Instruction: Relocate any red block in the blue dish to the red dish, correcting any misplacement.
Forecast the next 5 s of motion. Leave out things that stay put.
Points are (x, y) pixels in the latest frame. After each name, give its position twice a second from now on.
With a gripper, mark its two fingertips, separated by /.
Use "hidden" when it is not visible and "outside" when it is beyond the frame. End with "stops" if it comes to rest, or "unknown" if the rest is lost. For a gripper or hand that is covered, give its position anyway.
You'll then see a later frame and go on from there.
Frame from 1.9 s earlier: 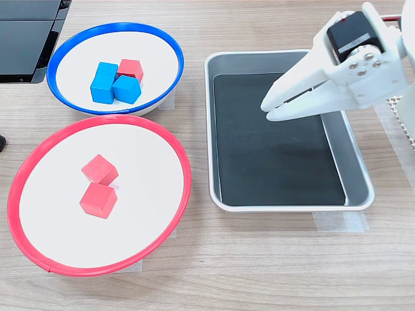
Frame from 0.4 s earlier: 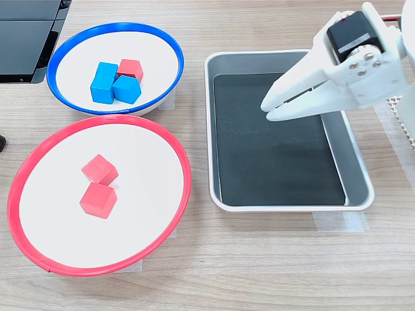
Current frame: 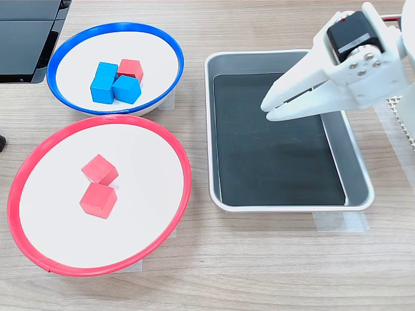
red block: (130, 71) (130, 71) (130, 71) (130, 71) (130, 71) (130, 71) (130, 71) (130, 71) (127, 72) (125, 72) (122, 64)
white robot gripper: (263, 108)/(268, 118) (263, 108)/(268, 118) (254, 43)/(261, 56) (203, 7)/(209, 16) (164, 7)/(175, 18) (131, 20)/(150, 34) (117, 47)/(142, 63) (119, 58)/(146, 73) (114, 61)/(144, 77) (110, 65)/(142, 81) (109, 57)/(135, 74)

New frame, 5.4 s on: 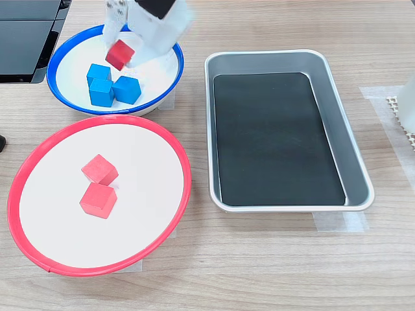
red block: (120, 55) (88, 62) (113, 139) (131, 164) (131, 182) (124, 196) stops
white robot gripper: (109, 49)/(129, 66) (68, 53)/(104, 75) (91, 137)/(130, 142) (110, 165)/(147, 161) (116, 174)/(153, 167) (107, 124)/(135, 124) (124, 54)/(135, 65) (193, 76)/(201, 86) (263, 98)/(268, 108) (263, 102)/(268, 111) (263, 102)/(268, 111)

